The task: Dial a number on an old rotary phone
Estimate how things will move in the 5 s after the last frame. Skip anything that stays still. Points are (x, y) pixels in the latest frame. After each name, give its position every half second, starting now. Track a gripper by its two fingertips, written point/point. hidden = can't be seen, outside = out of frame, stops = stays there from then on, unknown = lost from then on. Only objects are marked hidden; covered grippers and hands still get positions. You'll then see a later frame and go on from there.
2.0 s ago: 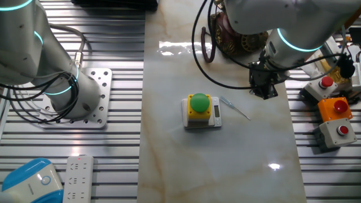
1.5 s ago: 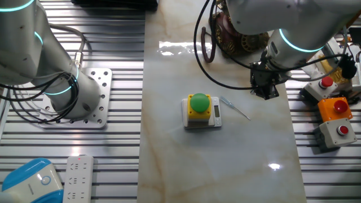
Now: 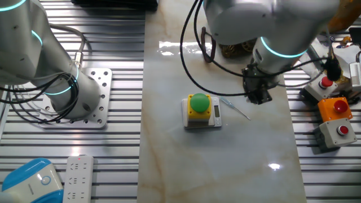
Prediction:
gripper: (248, 97)/(249, 98) (243, 98)/(248, 106) (239, 100)/(243, 111) (236, 102)/(242, 112) (235, 106)/(240, 110) (231, 106)/(242, 111) (233, 108)/(241, 110) (234, 109)/(240, 109) (235, 109)/(241, 109) (232, 109)/(243, 109) (236, 110)/(242, 110)

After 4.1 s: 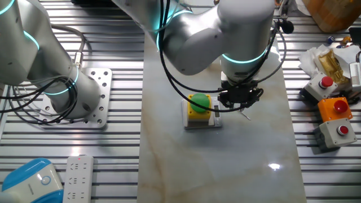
gripper: (234, 109)/(240, 109) (232, 110)/(243, 109) (237, 111)/(243, 111) (242, 116)/(249, 116) (254, 123)/(254, 123) (262, 129)/(268, 132) (274, 134)/(275, 135) (281, 133)/(281, 133) (286, 128)/(286, 128) (288, 124)/(288, 124) (289, 122)/(289, 122)

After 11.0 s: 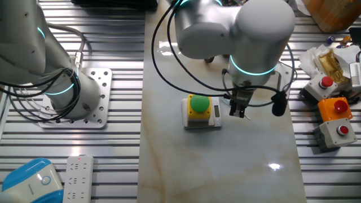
gripper: (237, 110)/(237, 110) (237, 110)/(237, 110) (238, 107)/(238, 112) (241, 109)/(241, 109) (243, 107)/(243, 112) (243, 104)/(244, 114) (243, 107)/(243, 112) (242, 108)/(242, 114) (242, 109)/(242, 114) (240, 110)/(240, 115) (240, 113)/(240, 113)

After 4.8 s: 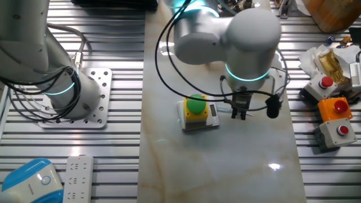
small screwdriver with clear blue handle: (234, 112) (233, 113) (234, 115) (239, 114) (240, 116) (241, 118) (241, 118) (241, 118) (242, 119) (247, 118) (249, 118)
gripper: (240, 111)/(240, 114) (239, 113)/(239, 113) (242, 115)/(242, 115) (246, 115)/(246, 116) (249, 119)/(249, 119) (249, 119)/(249, 120) (248, 118)/(248, 118) (248, 117)/(248, 117) (249, 117)/(249, 117) (253, 115)/(253, 115) (253, 114)/(254, 114)

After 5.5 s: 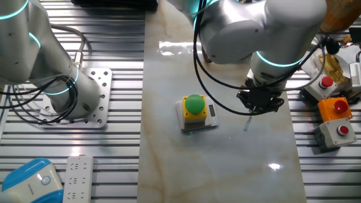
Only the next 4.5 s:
small screwdriver with clear blue handle: (250, 117) (252, 116) (253, 112) (254, 107) (252, 103) (253, 100) (254, 99) (255, 96) (256, 94) (258, 91)
gripper: (254, 112)/(254, 112) (253, 109)/(254, 109) (254, 105)/(254, 105) (254, 101)/(254, 101) (252, 97)/(253, 97) (253, 94)/(254, 94) (255, 93)/(255, 93) (256, 91)/(256, 91) (257, 86)/(258, 86) (258, 86)/(258, 86)

